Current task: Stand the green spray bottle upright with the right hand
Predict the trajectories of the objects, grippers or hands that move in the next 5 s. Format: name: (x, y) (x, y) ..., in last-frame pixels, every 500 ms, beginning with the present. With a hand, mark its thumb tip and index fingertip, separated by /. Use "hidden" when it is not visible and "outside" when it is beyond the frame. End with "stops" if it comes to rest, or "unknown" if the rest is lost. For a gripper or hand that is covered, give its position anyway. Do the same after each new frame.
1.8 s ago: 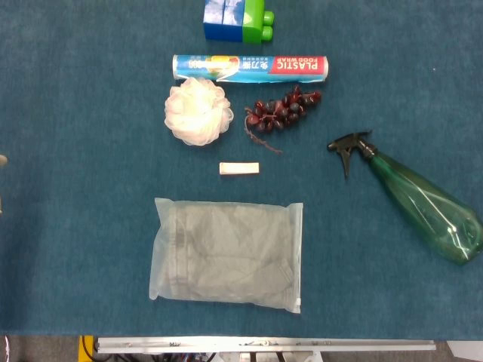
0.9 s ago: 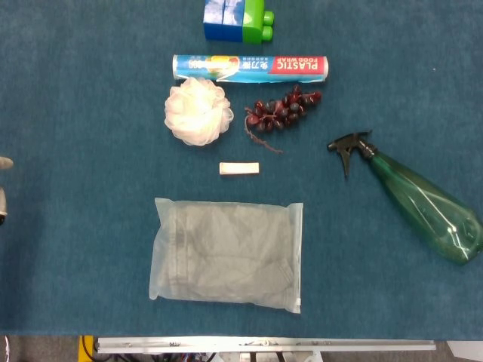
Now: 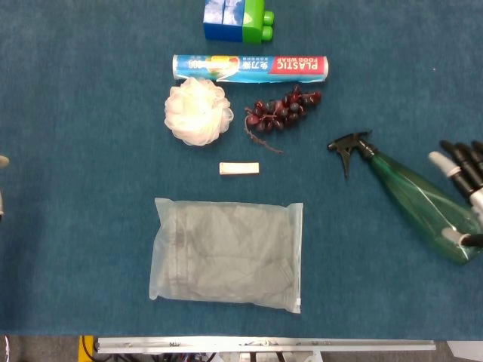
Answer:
green spray bottle: (420, 201) (419, 201) (417, 202) (420, 192) (428, 183) (431, 182) (428, 183) (428, 183) (432, 179) (436, 175) (436, 175)
right robot hand: (445, 232)/(432, 155) (432, 245)/(403, 173) (426, 248)/(393, 179) (439, 237)/(411, 166) (461, 220)/(438, 147) (478, 211)/(458, 135) (466, 219)/(444, 144) (453, 228)/(424, 159) (469, 220)/(445, 151) outside (481, 209)/(480, 130)

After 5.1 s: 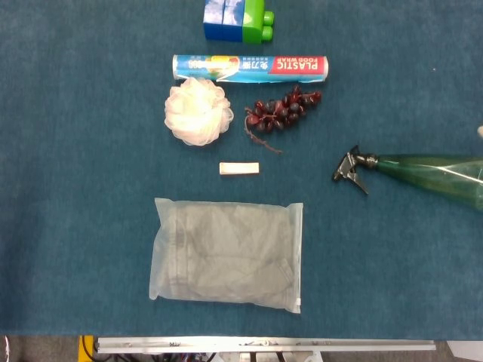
green spray bottle: (435, 175) (435, 176) (441, 175) (441, 175) (442, 176) (442, 176) (442, 176) (439, 177) (433, 176) (416, 170) (401, 165)
right robot hand: (481, 209)/(480, 130) (474, 221)/(450, 149) (481, 192)/(480, 116) (481, 200)/(475, 124) (478, 213)/(454, 139) (447, 206)/(416, 138) (433, 203)/(402, 140) (429, 200)/(405, 148) (425, 197)/(409, 154) (409, 191)/(399, 149) (386, 187)/(385, 141)

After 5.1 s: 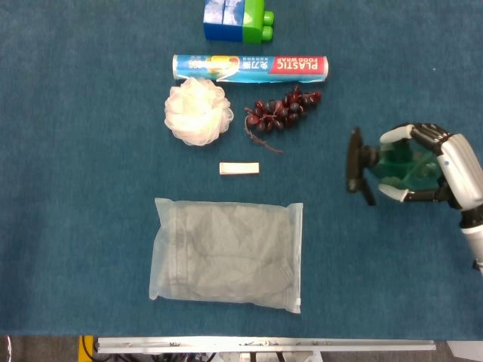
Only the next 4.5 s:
green spray bottle: (398, 164) (421, 160) (429, 156) (432, 156) (434, 164) (440, 166) (443, 163) stops
right robot hand: (381, 187)/(383, 140) (406, 174)/(419, 130) (416, 169)/(431, 127) (421, 169)/(436, 128) (422, 178)/(438, 136) (430, 182)/(452, 136) (438, 182)/(470, 123) (451, 176)/(481, 113) outside outside

